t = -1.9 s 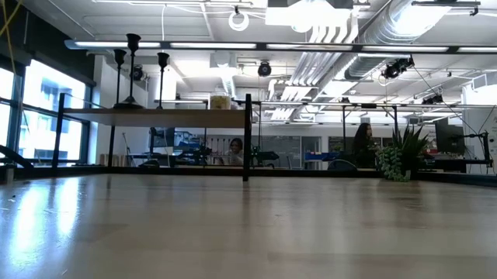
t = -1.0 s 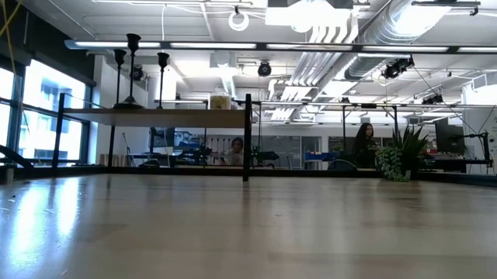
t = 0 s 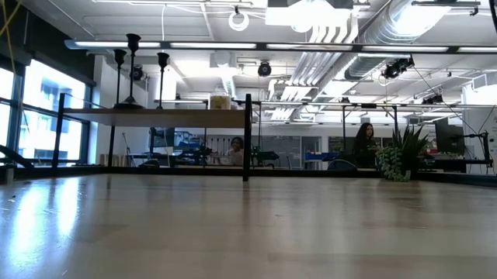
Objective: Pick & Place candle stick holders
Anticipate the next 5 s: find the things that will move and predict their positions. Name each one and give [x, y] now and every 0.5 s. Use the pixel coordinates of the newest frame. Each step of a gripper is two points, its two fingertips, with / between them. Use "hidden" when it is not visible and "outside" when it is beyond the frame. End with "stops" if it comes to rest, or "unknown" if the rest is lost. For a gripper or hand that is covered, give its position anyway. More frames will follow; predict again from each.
yellow candle in glass jar: [220, 103] [220, 103] [220, 103] [220, 103] [220, 103] [224, 103] [231, 103] stops
blue-gray candle in glass jar: hidden hidden hidden [185, 79] [190, 89] [192, 100] [195, 102] stops
robot's left gripper: outside [183, 41]/[200, 41] [182, 78]/[200, 76] [182, 89]/[200, 88] [187, 98]/[204, 98] [188, 103]/[208, 103] [188, 99]/[215, 99] [195, 57]/[223, 59] outside outside outside

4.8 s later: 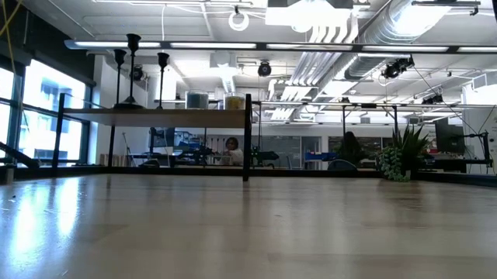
robot's left gripper: outside outside outside outside outside outside outside outside [46, 2]/[46, 2] [64, 17]/[64, 17] [80, 24]/[80, 24]
robot's right gripper: outside outside outside outside outside outside outside [412, 22]/[412, 22] [394, 29]/[394, 29] [391, 25]/[391, 25] [383, 27]/[383, 27]

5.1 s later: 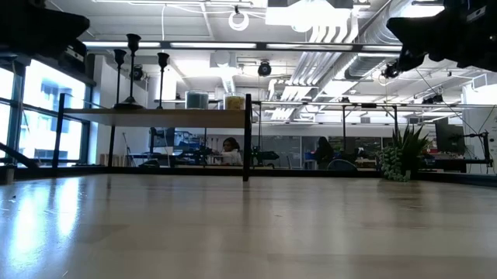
robot's left gripper: [85, 26]/[85, 26] [100, 34]/[100, 34] [110, 41]/[110, 41] [107, 40]/[107, 40] [114, 55]/[114, 55] [116, 60]/[116, 60] stops
robot's right gripper: [385, 25]/[385, 25] [395, 18]/[395, 18] [390, 32]/[390, 32] [386, 47]/[386, 47] [382, 53]/[382, 53] [381, 63]/[381, 63] stops

